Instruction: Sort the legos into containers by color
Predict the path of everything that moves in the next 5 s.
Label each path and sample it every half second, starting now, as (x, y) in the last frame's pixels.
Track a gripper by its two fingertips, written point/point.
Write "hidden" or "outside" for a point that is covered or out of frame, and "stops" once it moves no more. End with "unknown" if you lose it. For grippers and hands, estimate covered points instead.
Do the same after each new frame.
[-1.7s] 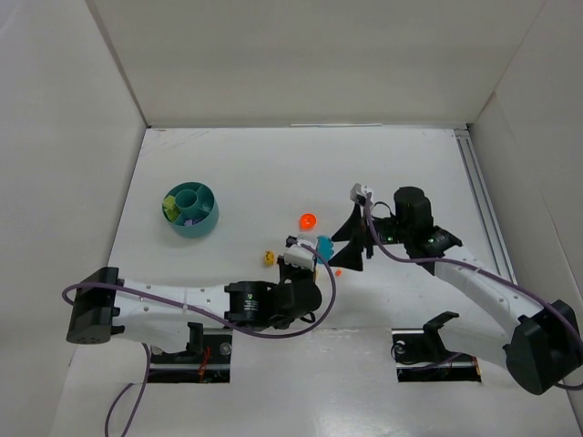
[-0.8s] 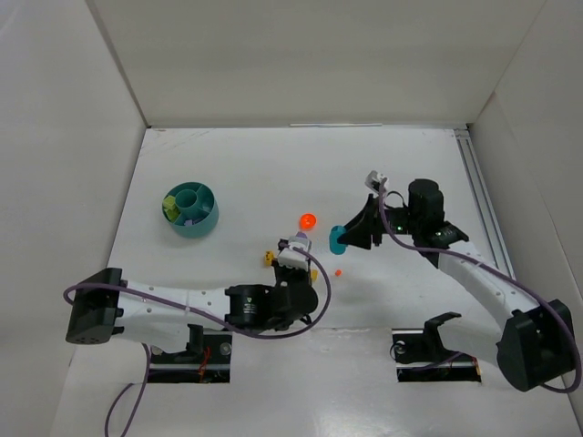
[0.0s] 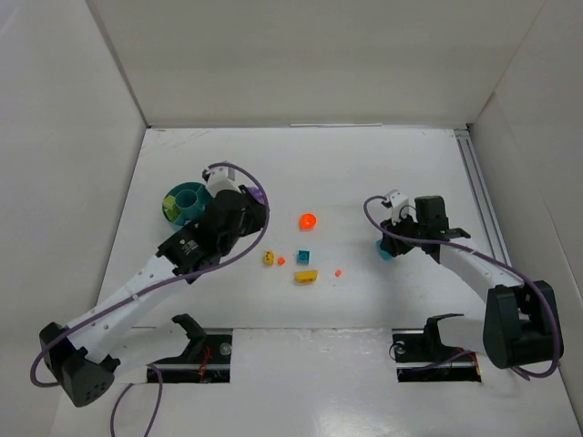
purple lego brick: (256, 194) (225, 200) (204, 206) (198, 211) (198, 212) (198, 213) (198, 214) (200, 216) (200, 216) hidden hidden
robot's left gripper: (263, 210)/(268, 208) (210, 207)/(213, 203) (200, 215)/(203, 211) (201, 218)/(204, 214) (201, 218)/(203, 214) (202, 221)/(203, 217) (201, 222)/(203, 217) (196, 222)/(202, 210) (182, 208)/(208, 190) (187, 213)/(213, 196) (198, 208)/(220, 190)
robot's right gripper: (381, 246)/(389, 241) (381, 250)/(400, 237) (387, 246)/(411, 229) (387, 246)/(412, 230) (388, 247)/(413, 231) (389, 248)/(414, 232) (389, 248)/(414, 232) (389, 248)/(414, 232) (392, 242)/(418, 226) (385, 256)/(409, 241) (388, 257)/(397, 251)

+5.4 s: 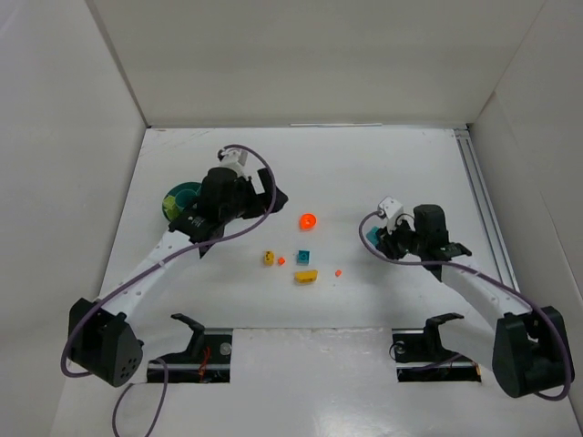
large rounded teal lego: (375, 237) (352, 219) (339, 223) (339, 219) (299, 190) hidden hidden hidden hidden (188, 201) (188, 201)
robot's left gripper: (257, 202)/(286, 197) (317, 217)/(339, 228) (330, 217)/(346, 228) (337, 216)/(347, 222) (292, 191)/(305, 191) (188, 185)/(200, 176) (179, 193)/(190, 184) (175, 202)/(193, 187) (183, 196)/(211, 175) (281, 219)/(314, 223) (293, 244)/(319, 251)
robot's right gripper: (375, 246)/(382, 238) (349, 226)/(353, 213) (336, 232)/(339, 218) (335, 227)/(339, 213) (335, 232)/(349, 198) (349, 229)/(366, 200) (355, 230)/(372, 202) (354, 231)/(372, 205) (355, 231)/(372, 204) (383, 239)/(409, 223) (400, 247)/(430, 235)

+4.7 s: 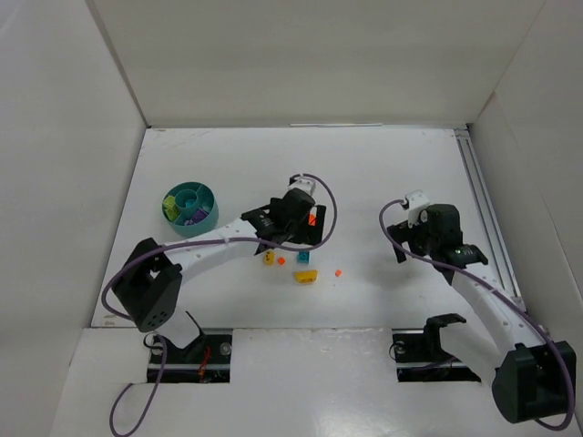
small square teal lego: (303, 257) hidden hidden hidden hidden hidden hidden (184, 201) stops
robot's left gripper: (288, 229)/(319, 236) (296, 251)/(316, 255) (301, 256)/(311, 258) (251, 206)/(262, 204) (177, 190)/(186, 184) (176, 197)/(191, 188) (204, 202)/(235, 187) (261, 247)/(282, 246) (264, 258)/(276, 257) (266, 257)/(273, 257) (254, 233)/(261, 231)

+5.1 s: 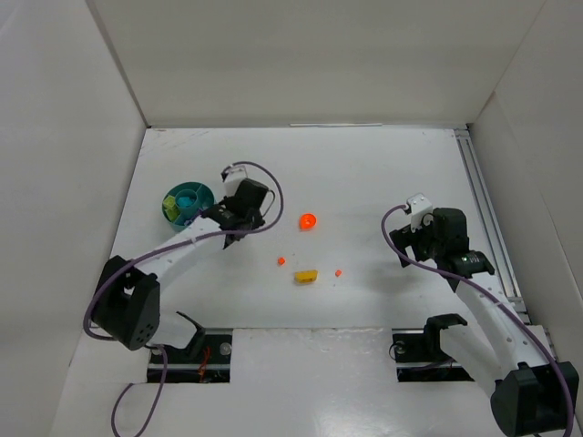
robot's left gripper: (247, 220)/(254, 218) (203, 188)/(209, 185) (200, 193)/(213, 187) (269, 217)/(296, 227) (294, 251)/(314, 269) (301, 262)/(320, 279) (310, 268)/(318, 275) (303, 258)/(309, 262) (231, 187)/(239, 183) (198, 187)/(204, 181) (194, 187)/(198, 180)
robot's right gripper: (396, 249)/(424, 234) (396, 251)/(424, 236) (396, 251)/(424, 236) (393, 251)/(419, 234) (388, 249)/(413, 231) (388, 249)/(412, 231) (387, 250)/(411, 231) (387, 250)/(411, 231) (388, 251)/(412, 233) (390, 251)/(415, 233) (392, 249)/(418, 232)

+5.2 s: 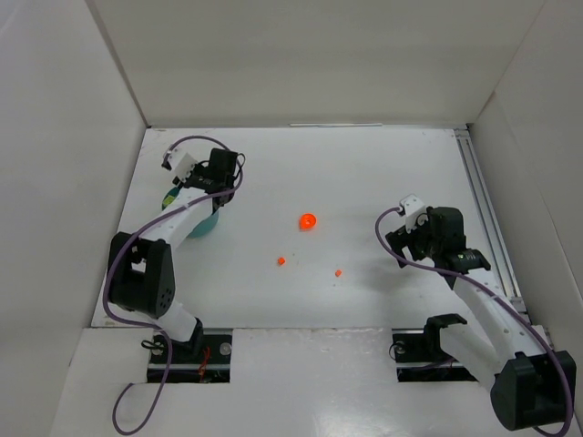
round orange lego: (308, 221) (308, 221) (308, 221) (308, 221) (308, 221) (306, 222) (308, 219) (280, 197) hidden hidden hidden
robot's left gripper: (191, 187)/(196, 181) (192, 194)/(202, 182) (229, 168)/(258, 158) (299, 212)/(311, 214) (296, 215)/(305, 216) (299, 219)/(303, 219) (303, 219)/(305, 219) (283, 194)/(285, 194) (177, 182)/(178, 181) (154, 178)/(156, 177) (167, 174)/(169, 173)
robot's right gripper: (392, 249)/(418, 232) (392, 249)/(418, 232) (391, 244)/(417, 227) (387, 223)/(413, 205) (390, 224)/(416, 206) (391, 225)/(418, 208) (392, 226)/(419, 209) (392, 226)/(420, 209) (393, 226)/(420, 209) (390, 231)/(416, 214) (389, 233)/(415, 215)

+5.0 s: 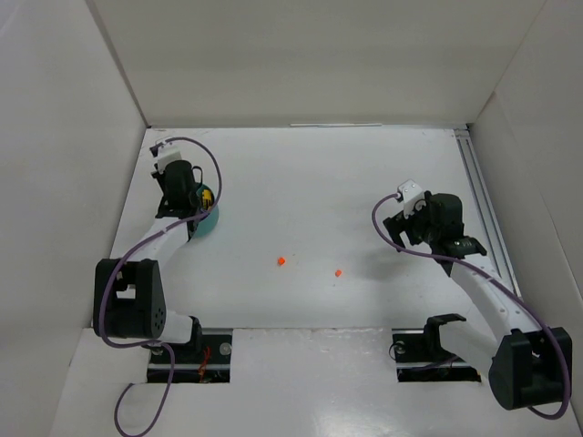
teal round divided container: (190, 209) (190, 209) (190, 209) (190, 209) (190, 209) (190, 209) (192, 210) (199, 214) (207, 217) stops
purple lego brick: hidden hidden (200, 216) (200, 216) (198, 217) (196, 218) (197, 218) (202, 224) (202, 228) stops
large rounded teal lego: hidden hidden hidden hidden hidden (188, 201) (189, 201) (197, 206) (204, 209) stops
small square teal lego: hidden hidden hidden hidden hidden (184, 201) (185, 201) (193, 206) (202, 208) stops
small yellow printed lego: hidden hidden (209, 210) (209, 210) (209, 210) (209, 210) (209, 212) (216, 218) (217, 228) stops
long yellow lego: (207, 198) (207, 198) (207, 198) (207, 199) (208, 200) (208, 200) (209, 201) (217, 207) (224, 216) stops
robot's left gripper: (166, 175)/(168, 175) (174, 179)/(176, 178) (179, 180)/(180, 179) (175, 184)/(184, 181) (166, 171)/(179, 165) (150, 177)/(165, 167) (155, 197)/(161, 193) (174, 193)/(177, 190) (200, 189)/(204, 187) (178, 153)/(186, 148) (181, 145)/(187, 139)
robot's right gripper: (390, 233)/(415, 215) (389, 233)/(415, 215) (389, 233)/(415, 215) (389, 233)/(414, 215) (388, 232)/(413, 214) (388, 231)/(413, 212) (387, 233)/(412, 214) (387, 233)/(412, 214) (387, 233)/(411, 215) (388, 215)/(414, 197) (382, 175)/(407, 158)

